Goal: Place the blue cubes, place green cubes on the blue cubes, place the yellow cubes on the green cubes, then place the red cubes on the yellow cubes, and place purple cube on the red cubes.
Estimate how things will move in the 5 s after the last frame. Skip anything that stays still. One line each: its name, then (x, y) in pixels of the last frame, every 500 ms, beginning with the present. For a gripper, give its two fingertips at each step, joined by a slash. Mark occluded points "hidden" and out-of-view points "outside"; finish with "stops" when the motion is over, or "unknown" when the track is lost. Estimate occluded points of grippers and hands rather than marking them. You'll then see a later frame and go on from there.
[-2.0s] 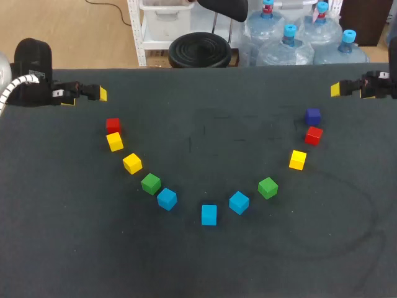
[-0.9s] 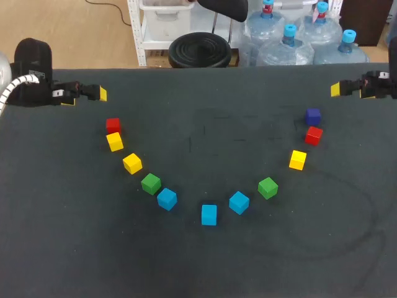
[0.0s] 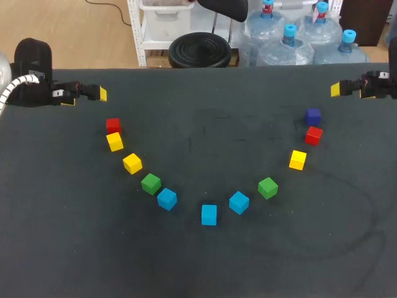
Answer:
robot's right gripper: (334, 93)/(361, 95) (334, 93)/(361, 95) (334, 93)/(361, 95) (334, 93)/(361, 95) (325, 98)/(350, 91) (304, 151)/(321, 127) (292, 172)/(294, 137) (280, 157)/(266, 123) (258, 183)/(234, 153) (247, 214)/(218, 190) (252, 211)/(223, 189)

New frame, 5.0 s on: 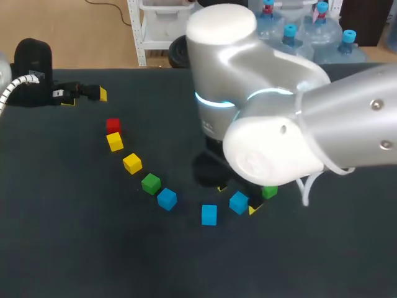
light blue cube: (239, 203) (239, 203) (236, 192) (232, 182) (229, 170) (228, 155) (223, 156) stops
robot's right gripper: (252, 211)/(223, 189) (251, 203)/(233, 187) (251, 201)/(242, 193) (248, 189)/(241, 179) (236, 173)/(235, 163) (237, 157)/(237, 148) (231, 159)/(231, 150) (232, 161)/(232, 152) (229, 166)/(227, 142) (227, 169)/(223, 143) (224, 166)/(220, 145)

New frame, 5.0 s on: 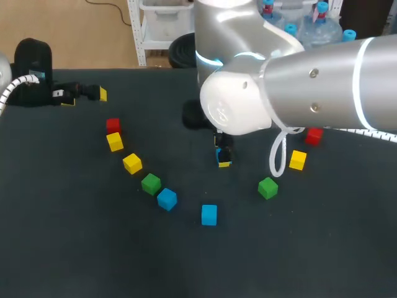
light blue cube: (209, 215) (209, 215) (209, 215) (209, 215) (209, 215) (209, 215) (209, 215) (208, 215) (206, 215) (208, 205) (210, 179)
robot's right gripper: (224, 166)/(220, 145) (224, 163)/(222, 155) (224, 164)/(223, 154) (220, 171)/(216, 146) (220, 214)/(208, 185) (221, 235)/(217, 201) (217, 238)/(214, 203) (216, 237)/(213, 203) (213, 224)/(212, 212) (212, 211)/(210, 200) (214, 181)/(212, 171)

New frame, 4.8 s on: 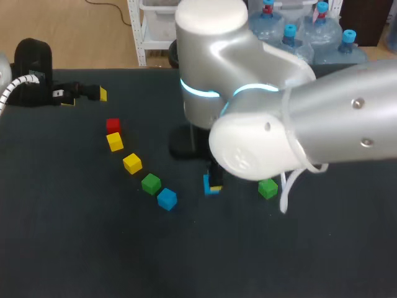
light blue cube: (211, 184) (208, 171) (209, 165) (210, 161) stops
robot's right gripper: (215, 190)/(214, 179) (212, 174)/(210, 164) (214, 166)/(212, 156) (214, 165)/(213, 156) (215, 164)/(214, 155) (214, 164)/(213, 155) (212, 163)/(211, 155) (213, 165)/(212, 156) (213, 169)/(210, 152) (204, 165)/(201, 139) (209, 168)/(205, 140)

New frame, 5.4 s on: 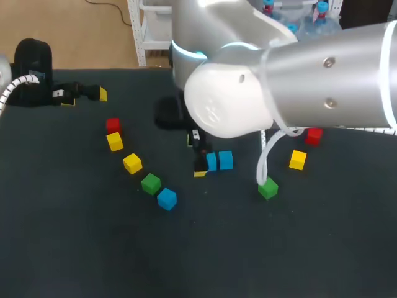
robot's left gripper: (74, 101)/(103, 98) (73, 101)/(103, 98) (73, 101)/(103, 98) (73, 101)/(103, 98) (73, 101)/(103, 98) (73, 101)/(103, 98) (73, 101)/(103, 98) (73, 101)/(103, 98) (87, 104)/(115, 112) (96, 116)/(116, 139) (106, 101)/(121, 125)
robot's right gripper: (199, 174)/(193, 146) (224, 146)/(220, 113) (270, 140)/(267, 103) (271, 139)/(272, 100) (277, 128)/(291, 96) (282, 121)/(302, 94) stops

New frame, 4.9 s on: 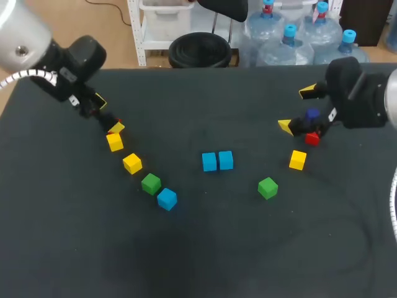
light blue cube: (167, 199) (167, 199) (167, 199) (167, 199) (167, 199) (167, 199) (167, 199) (167, 199) (167, 199) (170, 197) (175, 180)
robot's left gripper: (102, 106)/(118, 129) (145, 101)/(149, 130) (183, 144)/(171, 172) (182, 160)/(159, 184) (170, 170)/(153, 200) (175, 176)/(153, 207) (174, 175)/(153, 206) (177, 177)/(157, 208) (174, 183)/(159, 207) (171, 189)/(165, 199) (173, 172)/(170, 182)

